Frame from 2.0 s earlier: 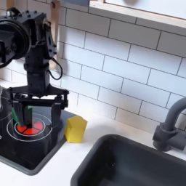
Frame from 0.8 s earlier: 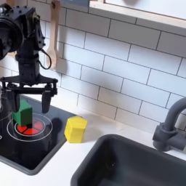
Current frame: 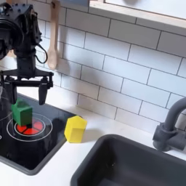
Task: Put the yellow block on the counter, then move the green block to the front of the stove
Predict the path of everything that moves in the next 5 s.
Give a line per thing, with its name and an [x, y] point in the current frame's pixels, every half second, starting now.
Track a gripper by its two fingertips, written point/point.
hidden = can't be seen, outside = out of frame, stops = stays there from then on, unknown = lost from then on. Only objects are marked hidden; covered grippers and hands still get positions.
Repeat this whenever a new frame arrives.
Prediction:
green block: [22, 113] [22, 113] [24, 114] [25, 114] [25, 114] [25, 114] [25, 114] [25, 114] [25, 114] [27, 113] [30, 112]
gripper: [15, 99]/[38, 99] [11, 102]/[34, 101] [18, 103]/[41, 103] [18, 104]/[41, 104] [18, 101]/[41, 100] [17, 99]/[40, 98] [17, 101]/[39, 99] [17, 103]/[39, 102] [17, 105]/[38, 104] [19, 110]/[40, 109] [24, 109]/[36, 108]

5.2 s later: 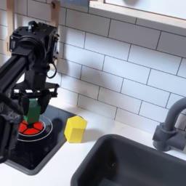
green block: [31, 111] [31, 110] [32, 106] [32, 104] [28, 108] [25, 110] [21, 112] [18, 114] [20, 115] [19, 116] [10, 115]
gripper: [24, 109]/[35, 108] [25, 109]/[35, 108] [25, 104]/[36, 103] [24, 102]/[35, 101] [20, 106]/[31, 105] [17, 104]/[29, 103] [12, 109]/[24, 109] [10, 107]/[22, 109] [14, 109]/[25, 110] [13, 111]/[25, 113] [4, 110]/[16, 112]

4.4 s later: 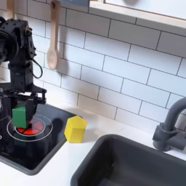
green block: [21, 116] [12, 115] [4, 116] [0, 120] [0, 123] [0, 123] [6, 125] [13, 132] [13, 133] [15, 135] [16, 136]
gripper: [14, 111]/[26, 112] [5, 111]/[16, 113] outside/[11, 114] outside/[4, 119] outside outside [2, 121]/[13, 123] [6, 128]/[19, 131] [7, 128]/[19, 131] [6, 129]/[19, 132] [3, 128]/[26, 134]

